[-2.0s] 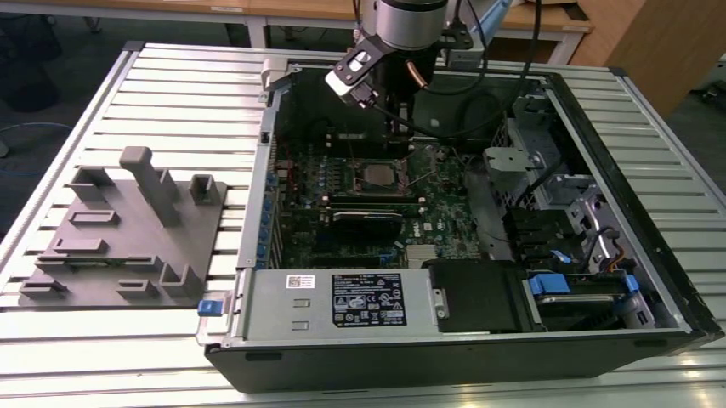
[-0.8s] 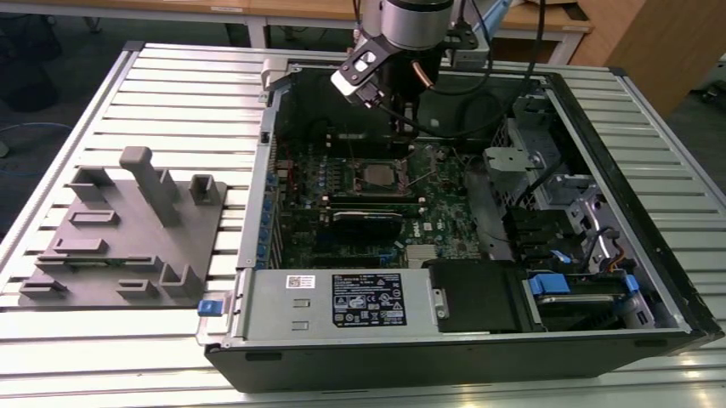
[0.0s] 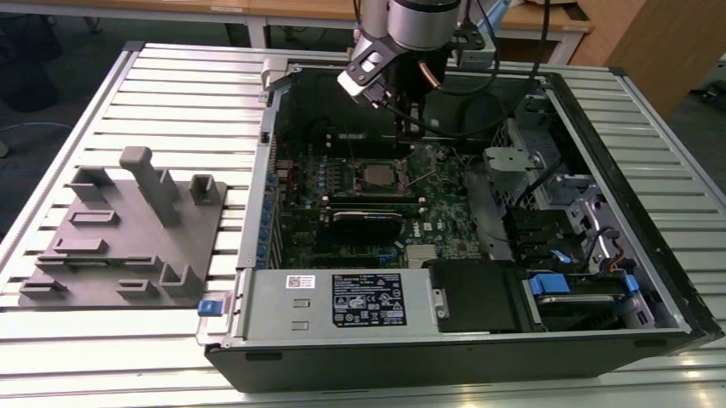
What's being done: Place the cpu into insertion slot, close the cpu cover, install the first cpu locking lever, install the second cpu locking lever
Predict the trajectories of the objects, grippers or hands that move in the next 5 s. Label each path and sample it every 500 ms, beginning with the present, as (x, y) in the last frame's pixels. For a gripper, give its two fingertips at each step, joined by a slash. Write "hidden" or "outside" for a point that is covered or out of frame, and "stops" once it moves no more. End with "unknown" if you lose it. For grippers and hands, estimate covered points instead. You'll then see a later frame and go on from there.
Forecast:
gripper: (401, 152)/(401, 152) (405, 152)/(405, 152) (405, 152)/(405, 152) (406, 152)/(406, 152) (409, 152)/(409, 152) (409, 152)/(409, 152) (411, 152)/(411, 152) (413, 152)/(413, 152) stops

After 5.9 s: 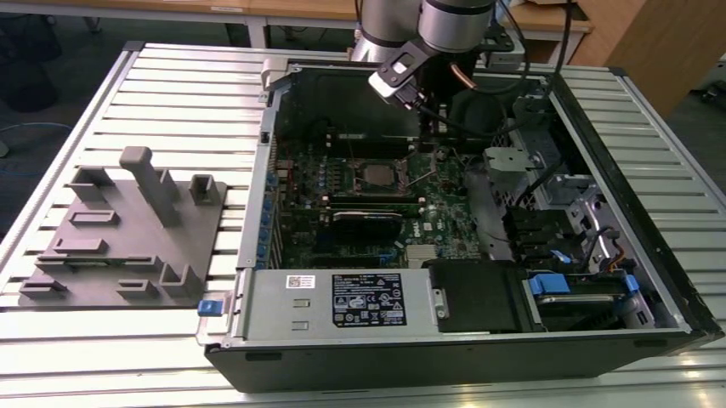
gripper: (424, 153)/(424, 153) (429, 153)/(429, 153) (435, 153)/(435, 153) (442, 153)/(441, 153) (447, 154)/(447, 154) (447, 154)/(447, 154) (447, 156)/(447, 156) (446, 160)/(446, 160) stops

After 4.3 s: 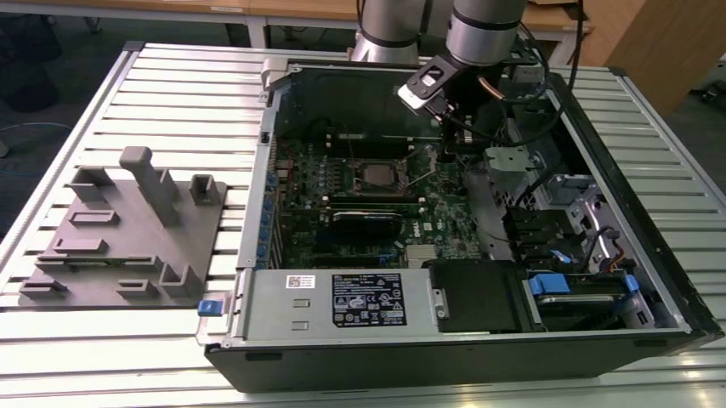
metal cpu locking lever: (423, 175) (423, 174) (422, 173) (419, 170) (414, 167) (408, 165) (403, 164) stops
gripper: (446, 163)/(446, 163) (445, 163)/(445, 163) (441, 163)/(441, 163) (435, 163)/(435, 162) (427, 162)/(427, 162) (417, 162)/(417, 162) (408, 162)/(408, 162) (407, 162)/(407, 162) (405, 162)/(405, 162) (400, 162)/(400, 162) (399, 162)/(399, 162)

